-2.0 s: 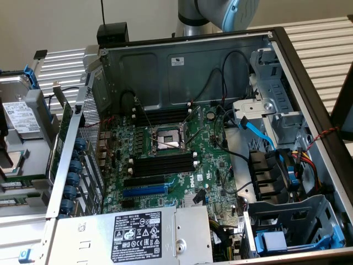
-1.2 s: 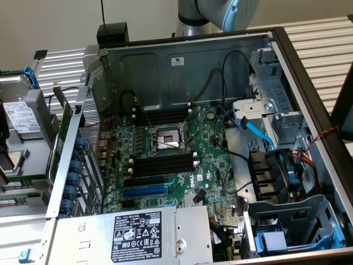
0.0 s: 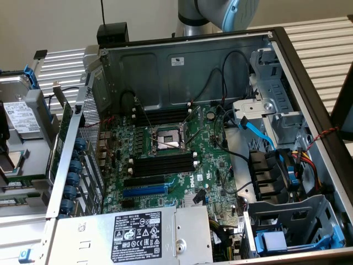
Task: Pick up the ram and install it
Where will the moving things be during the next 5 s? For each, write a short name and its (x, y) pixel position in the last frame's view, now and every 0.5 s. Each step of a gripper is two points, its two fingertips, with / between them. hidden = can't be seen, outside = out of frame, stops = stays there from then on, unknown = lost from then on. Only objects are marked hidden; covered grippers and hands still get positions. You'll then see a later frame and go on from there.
black robot gripper: (7, 183)/(13, 168) (7, 183)/(13, 169) (7, 184)/(13, 170) (8, 186)/(14, 172) (9, 189)/(15, 174) (10, 191)/(16, 176) (11, 193)/(17, 179) (12, 195)/(18, 181) (14, 198)/(19, 183) (15, 201)/(19, 185) (16, 202)/(20, 186)

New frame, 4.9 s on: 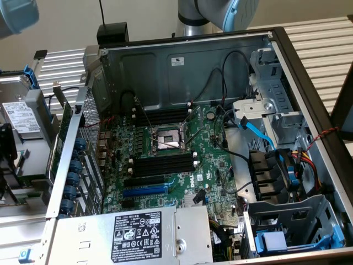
green RAM stick: (10, 201) (10, 201) (10, 201) (10, 201) (10, 201) (10, 201) (9, 198) (7, 193) (4, 185) (1, 178) (0, 166)
black robot gripper: (16, 202)/(20, 186) (17, 202)/(21, 187) (18, 203)/(21, 187) (18, 203)/(21, 188) (19, 201)/(21, 194) (19, 199)/(20, 197) (18, 196)/(18, 194) (16, 193)/(17, 191) outside outside outside

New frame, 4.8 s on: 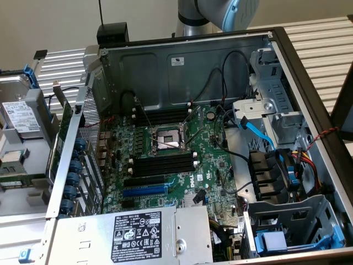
green RAM stick: (0, 171) (0, 159) (0, 147) (0, 136) (1, 126) (2, 116) (3, 106) (4, 96) (14, 94) (24, 92) (33, 90)
black robot gripper: outside outside outside outside outside outside outside (11, 95)/(13, 93) (21, 92)/(23, 90) (31, 90)/(33, 88) (40, 88)/(42, 86)

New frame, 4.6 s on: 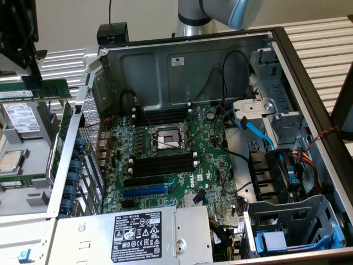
green RAM stick: (26, 91) (34, 90) (42, 89) (51, 87) (63, 85) (77, 84) (91, 81) (105, 80) (120, 77) (131, 74) (140, 72)
black robot gripper: (33, 89)/(35, 87) (42, 88)/(43, 86) (51, 87)/(52, 84) (59, 85)/(61, 83) (72, 83)/(73, 81) (86, 82)/(87, 80) (100, 80)/(101, 78) (115, 78)/(115, 76) (129, 75)/(129, 73) (140, 73)/(141, 70) (149, 70)/(149, 68)

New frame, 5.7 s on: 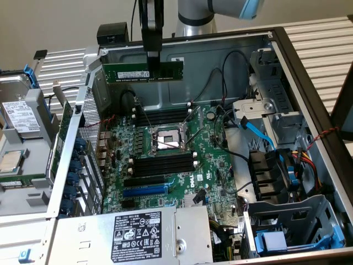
green RAM stick: (143, 72) (146, 72) (149, 72) (152, 73) (153, 73) (154, 73) (154, 76) (154, 79) (154, 81) (155, 84) (156, 88)
black robot gripper: (154, 70)/(154, 68) (157, 71)/(157, 68) (159, 71)/(159, 69) (162, 71)/(162, 69) (163, 71)/(163, 69) (164, 71)/(164, 69) (164, 74)/(164, 72) (163, 78)/(163, 76) (164, 79)/(164, 77) (164, 82)/(164, 80) (165, 87)/(165, 85)

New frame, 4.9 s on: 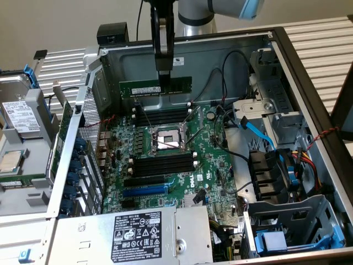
green RAM stick: (156, 87) (156, 93) (156, 99) (156, 105) (156, 112) (157, 119) (158, 125) (158, 128) (159, 131) (160, 133) (160, 136)
black robot gripper: (165, 86)/(165, 83) (165, 92)/(165, 90) (165, 98)/(165, 96) (164, 104)/(164, 102) (165, 111)/(165, 108) (165, 118)/(165, 116) (166, 124)/(166, 122) (166, 127)/(166, 125) (167, 129)/(167, 127) (168, 131)/(168, 129) (168, 135)/(168, 132)

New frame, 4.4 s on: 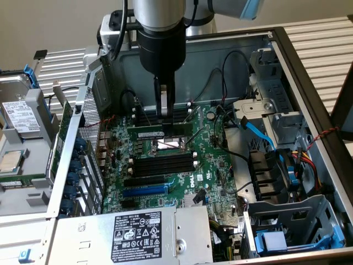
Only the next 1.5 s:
green RAM stick: (160, 132) (160, 135) (161, 138) (161, 141)
black robot gripper: (168, 131)/(168, 129) (168, 134)/(168, 132) (168, 137)/(168, 135) (169, 140)/(169, 138)

